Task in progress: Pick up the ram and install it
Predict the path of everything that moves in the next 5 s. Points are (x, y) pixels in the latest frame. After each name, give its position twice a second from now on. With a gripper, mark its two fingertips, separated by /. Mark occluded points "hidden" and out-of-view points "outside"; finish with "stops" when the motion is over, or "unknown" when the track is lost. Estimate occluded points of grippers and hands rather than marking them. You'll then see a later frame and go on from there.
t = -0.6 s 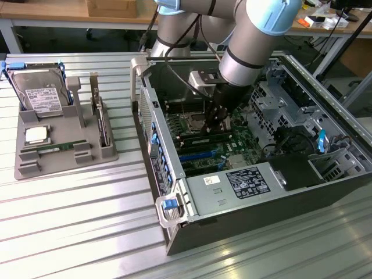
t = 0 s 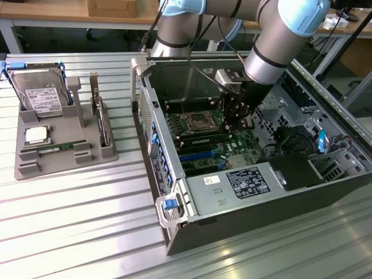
gripper: (222, 130)/(222, 131) (235, 129)/(235, 129) (244, 120)/(244, 121) (247, 115)/(247, 115) (247, 115)/(247, 115) (247, 115)/(247, 115) (247, 114)/(247, 115) (248, 114)/(248, 114) stops

